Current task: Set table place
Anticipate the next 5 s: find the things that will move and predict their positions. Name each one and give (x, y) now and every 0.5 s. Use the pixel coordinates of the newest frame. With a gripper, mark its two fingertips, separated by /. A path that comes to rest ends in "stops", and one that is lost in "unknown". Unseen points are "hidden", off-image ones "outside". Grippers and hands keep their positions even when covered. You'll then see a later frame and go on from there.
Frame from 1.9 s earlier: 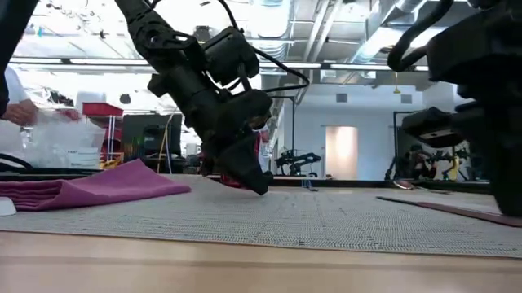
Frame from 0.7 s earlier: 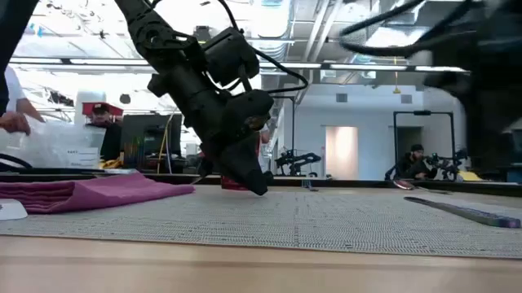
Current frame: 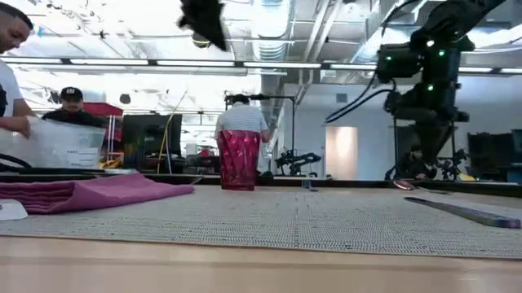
iridescent spoon: (414, 186) (414, 186) (414, 186) (414, 181) (439, 174) (463, 167) (516, 190) hidden hidden (515, 198) (493, 198)
left gripper: (223, 50)/(226, 49) (158, 87)/(166, 85) (153, 110)/(162, 109) (151, 112)/(160, 110) (151, 112)/(160, 110) (151, 112)/(160, 110) (151, 112)/(160, 110) (151, 112)/(160, 110) (153, 111)/(162, 110) (158, 108)/(168, 108) (162, 107)/(172, 107)
right gripper: (429, 161)/(434, 160) (418, 174)/(447, 179) (414, 191)/(433, 190) (422, 184)/(427, 184) (457, 158)/(464, 157) (493, 133)/(502, 130) (485, 179)/(502, 179) outside outside outside outside

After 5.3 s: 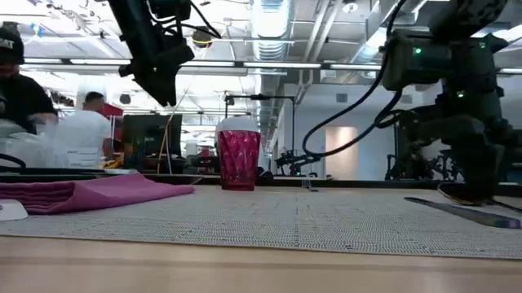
iridescent spoon: (477, 198) (461, 198) stops
iridescent fork: (309, 186) (309, 186) (309, 186) (309, 186) (309, 186) (309, 186) (309, 186) (264, 136) (219, 86) (174, 37) (98, 41)
iridescent knife: (465, 213) (448, 211) stops
left gripper: (164, 107)/(174, 106) (164, 107)/(174, 106) (150, 117)/(161, 116) (124, 111)/(136, 111) (120, 109)/(131, 110) (119, 117)/(129, 119) (122, 117)/(131, 118) (125, 117)/(134, 117) (129, 117)/(136, 117) stops
right gripper: (476, 202)/(486, 201) (445, 198)/(454, 198) (332, 124)/(338, 127) (311, 158)/(321, 164) (312, 176)/(324, 178) (308, 182)/(320, 181) (304, 188)/(310, 188) (262, 140)/(267, 142) (220, 91)/(225, 95) (179, 43)/(182, 49) (104, 47)/(107, 55)

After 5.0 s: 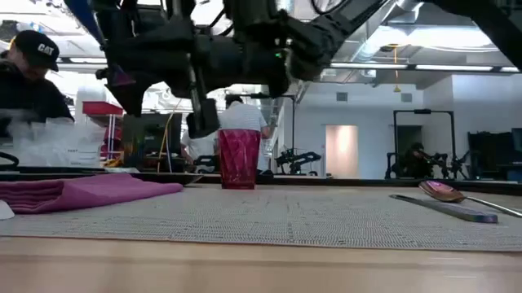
iridescent fork: (98, 41) (104, 79) (85, 106) (84, 127) (88, 170) (88, 178) stops
left gripper: (132, 116)/(139, 116) (132, 116)/(139, 116) (132, 116)/(139, 116) (132, 116)/(139, 116) (132, 116)/(139, 116) (87, 125)/(98, 124) (98, 128)/(110, 121) (95, 157)/(108, 151) (93, 164)/(103, 160) (92, 166)/(100, 163) (90, 178)/(95, 176)
right gripper: (104, 47)/(107, 55) (110, 86)/(113, 92) (105, 119)/(108, 125) (104, 115)/(108, 125) (107, 103)/(112, 123) outside outside outside outside outside outside

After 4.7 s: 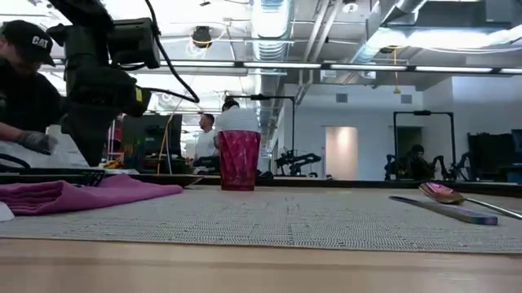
iridescent fork: (88, 178) (88, 179) (89, 180) (89, 180) (89, 180) (89, 178) (94, 178) (106, 179) (111, 181) (118, 180) (121, 184)
left gripper: (92, 166)/(99, 164) (92, 178)/(97, 177) (100, 163)/(106, 161) (96, 164)/(101, 162) (100, 168)/(106, 167) (100, 174)/(106, 172) (108, 172)/(113, 171) (123, 171)/(129, 169) (129, 175)/(135, 173) (135, 174)/(142, 172) (147, 154)/(155, 152)

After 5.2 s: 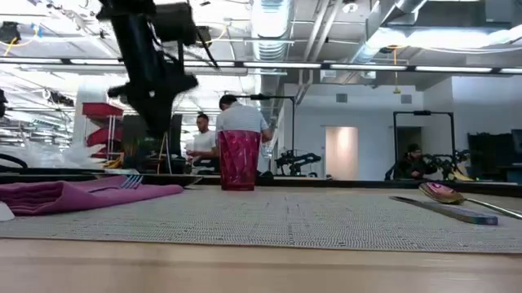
dark plate: (145, 179) (145, 179) (145, 179) (145, 179) (147, 179) (157, 180) (166, 181) (180, 181) (193, 181) (205, 180) (209, 171)
pink textured cup: (239, 160) (239, 160) (239, 160) (239, 160) (239, 160) (239, 160) (239, 160) (253, 160) (266, 160) (278, 160) (281, 160)
left gripper: (155, 142)/(164, 139) (126, 133)/(136, 130) (120, 162)/(134, 160) (127, 172)/(140, 171) (126, 178)/(137, 177) (126, 179)/(137, 177) (126, 179)/(137, 177) (134, 180)/(148, 178) (142, 181)/(158, 179) (151, 179)/(168, 175) (163, 160)/(175, 155)

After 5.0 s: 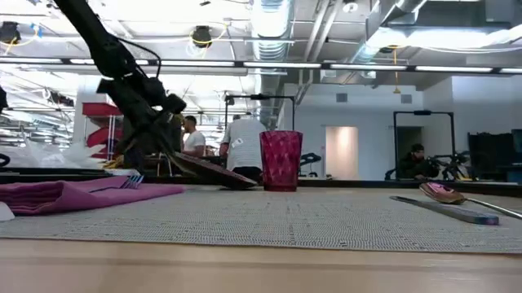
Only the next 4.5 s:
iridescent spoon: (460, 197) (461, 197) (461, 197) (462, 197) (462, 197) (462, 197) (465, 197) (473, 196) stops
iridescent fork: (122, 184) (122, 180) (122, 175) (128, 173) (160, 180) (178, 188) (180, 195) (188, 195) stops
iridescent knife: (449, 211) (450, 211) (451, 211) (451, 212) (451, 212) (451, 212) (457, 212) (471, 212) stops
dark plate: (209, 171) (206, 172) (204, 173) (201, 175) (200, 180) (201, 182) (209, 180) (223, 176) (232, 149) (272, 147)
pink textured cup: (281, 160) (281, 160) (281, 160) (281, 160) (281, 160) (281, 160) (283, 160) (289, 160) (295, 161) (295, 161)
left gripper: (163, 160)/(175, 155) (167, 137)/(176, 133) (170, 113)/(177, 110) (172, 102)/(179, 100) (166, 140)/(179, 138) (160, 169)/(178, 166) (159, 175)/(180, 171) (170, 168)/(187, 164) (179, 135)/(192, 129) (208, 135)/(221, 129)

